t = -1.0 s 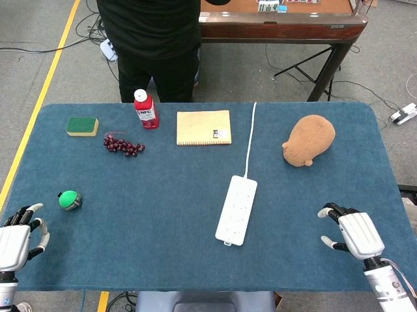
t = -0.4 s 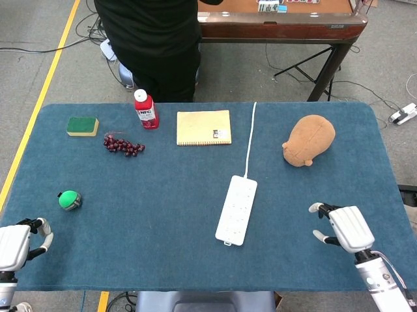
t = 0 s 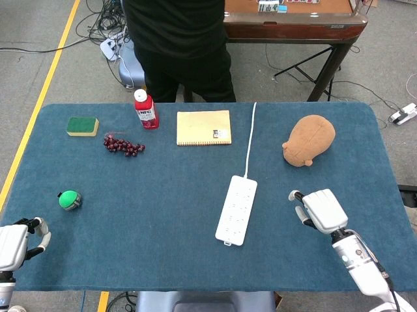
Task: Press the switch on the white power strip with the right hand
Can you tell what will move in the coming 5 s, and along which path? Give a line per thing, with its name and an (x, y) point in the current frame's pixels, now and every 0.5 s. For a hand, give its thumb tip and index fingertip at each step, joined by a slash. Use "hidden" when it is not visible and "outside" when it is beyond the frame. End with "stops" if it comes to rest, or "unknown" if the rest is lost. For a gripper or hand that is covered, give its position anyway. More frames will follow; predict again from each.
left robot hand: (36, 218)/(42, 233) (35, 218)/(40, 233) (31, 216)/(37, 232) (28, 216)/(34, 231) (27, 216)/(33, 231) (26, 216)/(32, 232) (24, 216)/(30, 232) (23, 216)/(28, 233) (25, 216)/(31, 233) (28, 216)/(34, 233) (29, 217)/(35, 233)
right robot hand: (297, 208)/(291, 199) (274, 194)/(266, 189) (260, 190)/(254, 186) (255, 189)/(249, 186) (250, 188)/(246, 186) (249, 188)/(244, 186) (248, 188)/(244, 186) (247, 187)/(243, 187) (247, 187)/(242, 184) (274, 192)/(268, 186) (311, 210)/(306, 199)

